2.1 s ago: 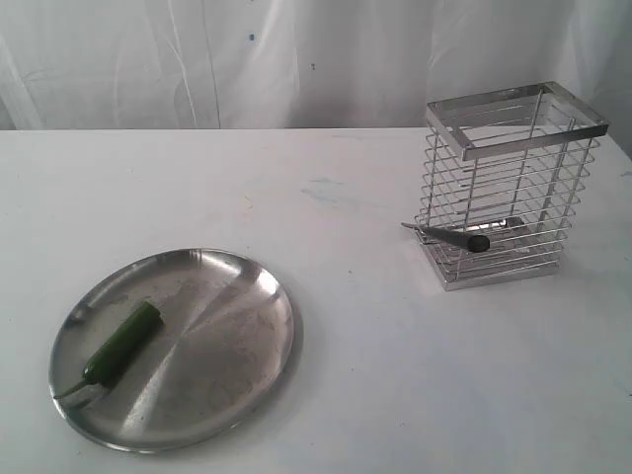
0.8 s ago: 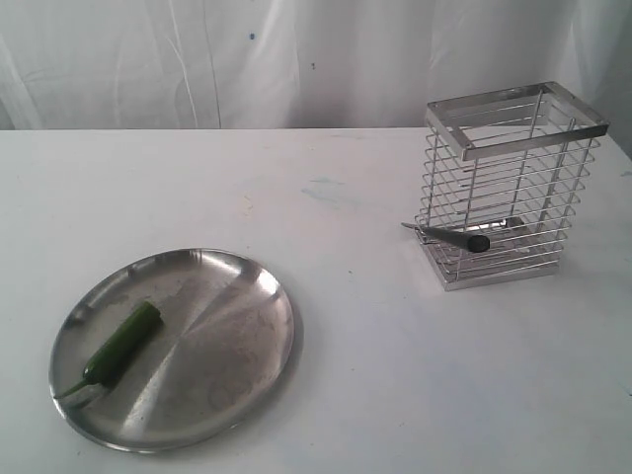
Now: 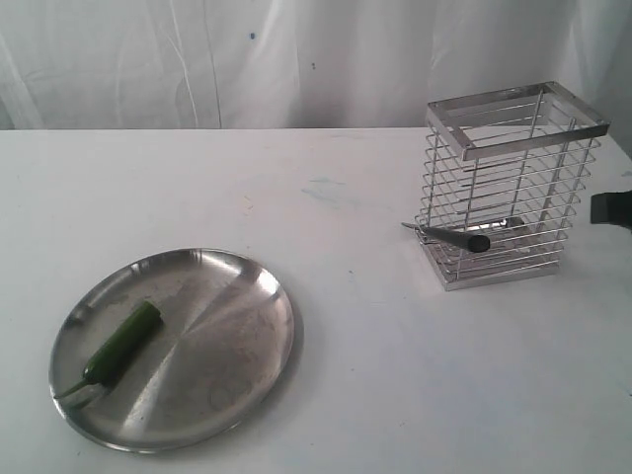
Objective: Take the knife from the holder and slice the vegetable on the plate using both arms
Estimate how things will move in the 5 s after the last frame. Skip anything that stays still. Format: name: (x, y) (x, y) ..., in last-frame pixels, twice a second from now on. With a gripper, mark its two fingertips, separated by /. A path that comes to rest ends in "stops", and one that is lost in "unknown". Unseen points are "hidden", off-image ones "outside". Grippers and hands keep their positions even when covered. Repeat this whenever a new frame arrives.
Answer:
black knife: (452, 238) (452, 238) (452, 238) (452, 238) (452, 238) (456, 238) (448, 234) (439, 242) (449, 264) (468, 279) (472, 268)
wire knife holder: (506, 188) (506, 188) (506, 188) (506, 188) (506, 188) (505, 186) (492, 179) (475, 180) (473, 197) (491, 210) (493, 204)
black robot gripper: outside (527, 243)/(527, 251) (548, 235)/(549, 245) (497, 229)/(510, 258) (454, 227)/(484, 274) (444, 219)/(472, 267) (438, 225)/(453, 262) (446, 248)/(454, 268) (462, 265)/(472, 285) (491, 280)/(504, 299) (496, 259)/(508, 281)

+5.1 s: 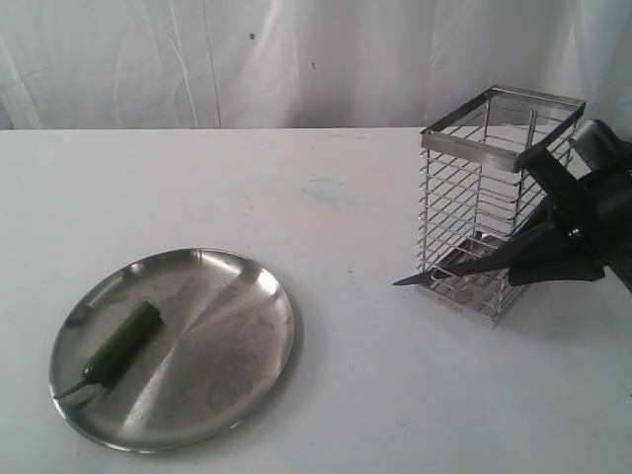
black knife: (472, 267) (505, 279) (538, 292) (546, 281) (546, 259) (549, 258) (549, 258) (546, 260) (542, 265) stops
wire knife holder: (493, 203) (509, 212) (525, 220) (512, 213) (488, 201) stops
black robot gripper: (497, 256)/(509, 278) (531, 257)/(543, 278) (565, 258)/(578, 278) (574, 228)/(588, 248) (577, 183)/(589, 200) (584, 183)/(602, 200) (593, 151)/(605, 161) (604, 154)/(613, 163) (616, 193)/(626, 208) outside outside

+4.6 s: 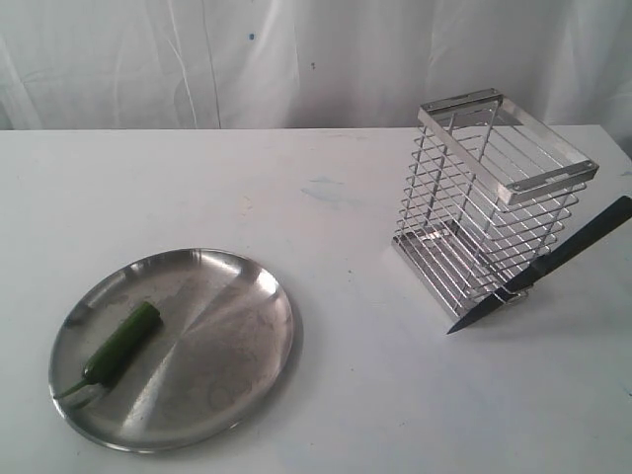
black knife: (541, 266) (541, 266) (542, 264) (546, 261) (556, 241) (588, 170) (616, 72) (554, 50) (422, 124) (289, 199) (244, 246)
wire knife holder: (485, 205) (485, 205) (487, 203) (491, 200) (489, 200) (473, 195) (452, 191) stops
black robot gripper: outside outside (594, 209)/(618, 235) (586, 208)/(604, 230) (589, 180)/(607, 199) (596, 144)/(614, 162) outside outside outside (333, 109)/(330, 128) (280, 158)/(278, 177)

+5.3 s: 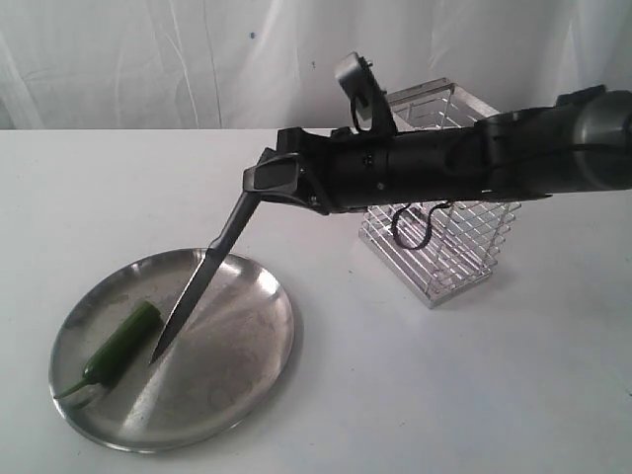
black knife: (213, 257) (207, 297) (213, 303) (230, 318) (224, 328) (193, 330) (170, 330) stops
wire knife holder: (447, 193) (445, 177) stops
black robot gripper: (246, 173)/(245, 190) (240, 226)/(241, 242) (244, 230)/(244, 246) (255, 242)/(255, 256) (253, 251)/(256, 266) (250, 259)/(269, 276) (228, 233)/(235, 247) (213, 239)/(226, 255) (200, 255)/(227, 275) (180, 255)/(212, 264) (161, 254)/(189, 247)

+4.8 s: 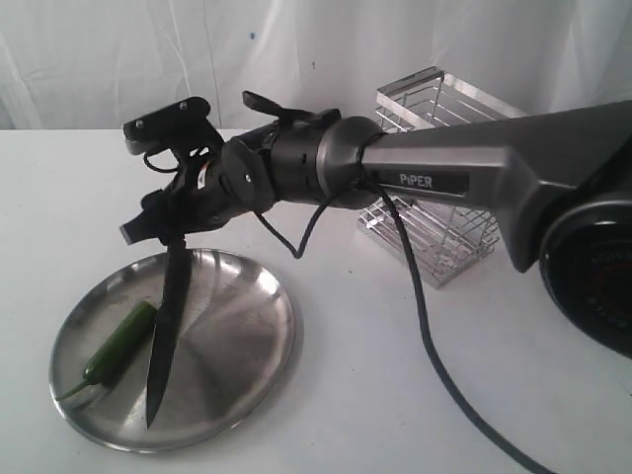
black knife: (166, 330) (168, 327) (199, 296) (166, 180) (146, 138) (157, 200) (168, 255) (176, 285) (186, 298) (176, 307) (212, 326)
round steel plate: (172, 350) (174, 348) (176, 345) (176, 345) (176, 345) (176, 345) (176, 345) (176, 345) (176, 345) (176, 345) (227, 336)
green vegetable: (118, 346) (120, 345) (121, 343) (121, 343) (121, 343) (121, 343) (121, 343) (121, 343) (121, 343) (121, 343) (175, 320)
black robot gripper: (161, 240)/(190, 231) (162, 276)/(188, 272) (174, 255)/(194, 252) (138, 133)/(158, 130) (122, 115)/(140, 105) (110, 160)/(113, 168) (103, 206)/(93, 229) (118, 252)/(106, 278) (129, 262)/(118, 296) (118, 285)/(105, 310) (151, 316)/(139, 341)

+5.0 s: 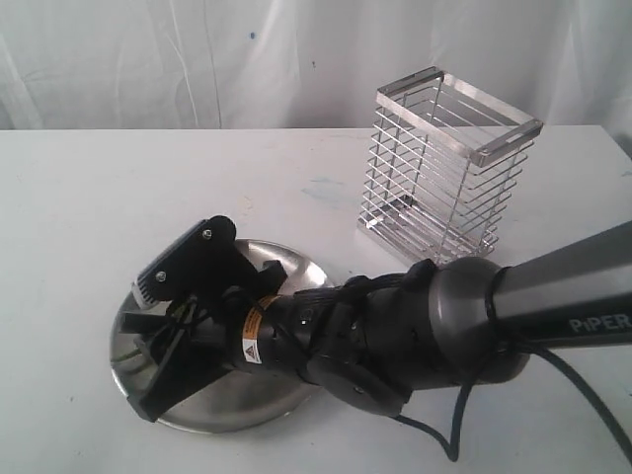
black knife: (212, 326) (197, 311) (208, 280) (218, 312) (229, 326) stops
green vegetable: (175, 320) hidden hidden hidden hidden (189, 314) stops
black robot gripper: (151, 316)/(139, 341) (148, 289)/(136, 308) (154, 310)/(154, 337) (144, 315)/(154, 351) (149, 276)/(155, 342) (185, 211)/(187, 276) (176, 252)/(218, 283) (155, 309)/(225, 312) (178, 293)/(238, 296) (160, 290)/(229, 316) (137, 341)/(209, 356)

